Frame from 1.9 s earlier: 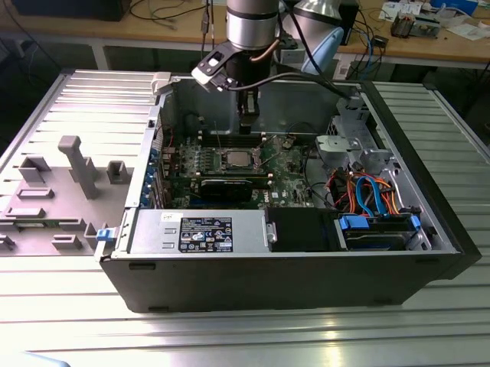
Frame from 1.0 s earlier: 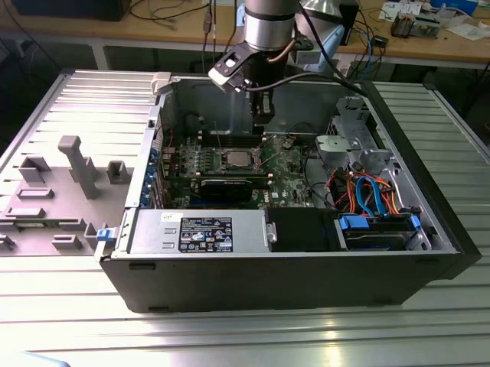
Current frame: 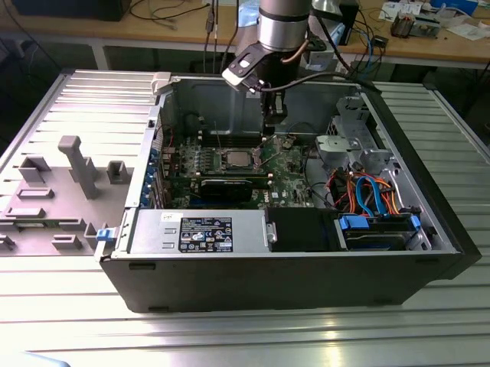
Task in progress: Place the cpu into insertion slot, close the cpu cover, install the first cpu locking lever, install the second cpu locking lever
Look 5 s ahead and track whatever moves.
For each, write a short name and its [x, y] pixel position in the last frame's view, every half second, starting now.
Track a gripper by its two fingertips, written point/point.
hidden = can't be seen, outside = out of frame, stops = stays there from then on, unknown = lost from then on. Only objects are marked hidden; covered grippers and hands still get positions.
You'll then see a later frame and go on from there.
gripper: [269, 134]/[269, 133] [277, 135]/[277, 135] [284, 137]/[284, 137] [290, 140]/[289, 140] [289, 143]/[289, 143] [288, 144]/[288, 144] [286, 145]/[286, 144] [284, 145]/[283, 144] [280, 144]/[280, 144] stops

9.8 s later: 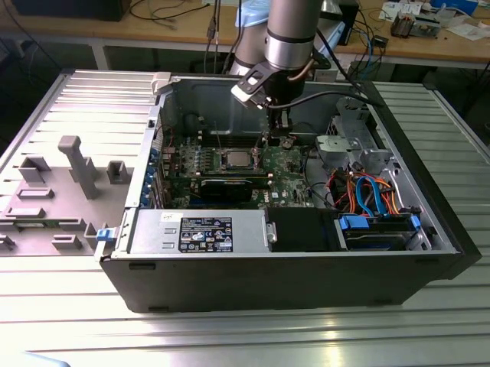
metal cpu socket cover: [260, 148] [260, 148] [259, 148] [259, 148] [259, 148] [258, 148] [258, 148] [256, 147] [255, 148] [249, 152] [242, 156]

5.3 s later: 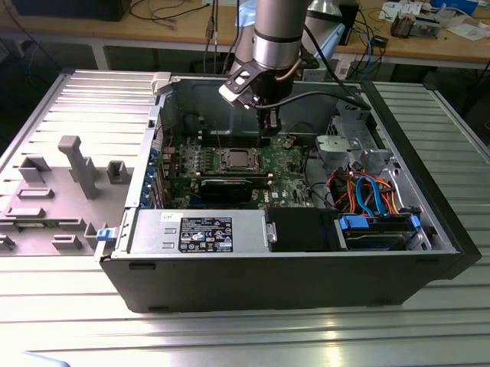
gripper: [263, 144]/[263, 144] [257, 145]/[257, 145] [245, 148]/[245, 148] [238, 150]/[238, 150] [238, 151]/[238, 150] [238, 151]/[238, 150] [238, 151]/[238, 150] [237, 151]/[237, 151] [235, 154]/[235, 153] [231, 156]/[231, 156] [229, 157]/[229, 157]

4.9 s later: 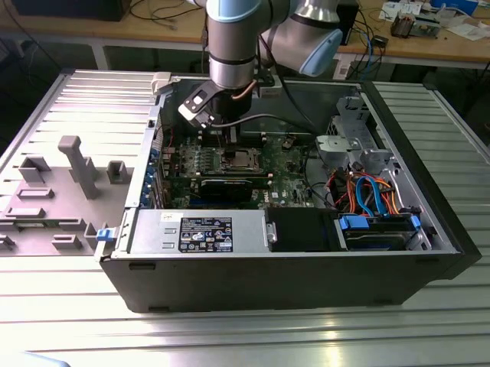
gripper: [229, 157]/[229, 156] [228, 158]/[228, 158] [236, 158]/[236, 157] [240, 158]/[240, 157] [241, 157]/[241, 157] [241, 157]/[241, 157] [241, 156]/[241, 156] [241, 155]/[241, 155] [241, 155]/[241, 155] [241, 154]/[241, 153] [241, 150]/[241, 150]

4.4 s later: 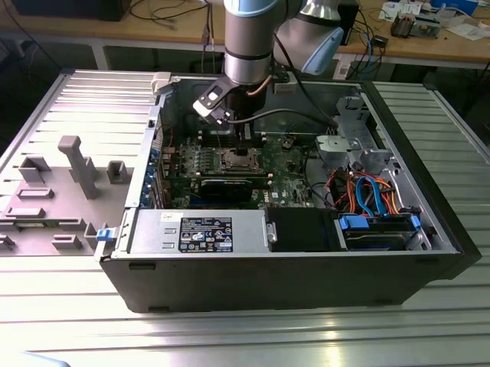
gripper: [241, 154]/[241, 154] [241, 151]/[241, 151] [242, 146]/[242, 146] [242, 142]/[242, 142] [242, 140]/[242, 140] [242, 140]/[242, 140] [242, 140]/[242, 140] [242, 140]/[242, 140] [242, 138]/[242, 138] stops

